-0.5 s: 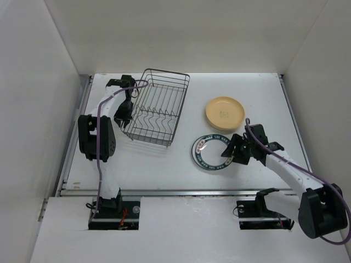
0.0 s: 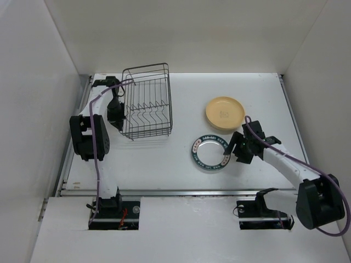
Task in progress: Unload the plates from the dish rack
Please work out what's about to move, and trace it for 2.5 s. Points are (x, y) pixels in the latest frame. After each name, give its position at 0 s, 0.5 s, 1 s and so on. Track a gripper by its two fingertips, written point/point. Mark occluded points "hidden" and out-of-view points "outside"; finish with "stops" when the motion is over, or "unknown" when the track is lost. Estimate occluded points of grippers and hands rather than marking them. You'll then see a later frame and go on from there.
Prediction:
robot's left gripper: (121, 130)/(122, 130) (117, 126)/(118, 126) (114, 126)/(120, 126) (102, 114)/(122, 112) (69, 105)/(94, 100) (69, 106)/(94, 101)
robot's right gripper: (224, 154)/(236, 160) (229, 124)/(242, 131) (248, 117)/(265, 128) (277, 109)/(294, 126) (290, 111)/(307, 129) (292, 112)/(309, 130)

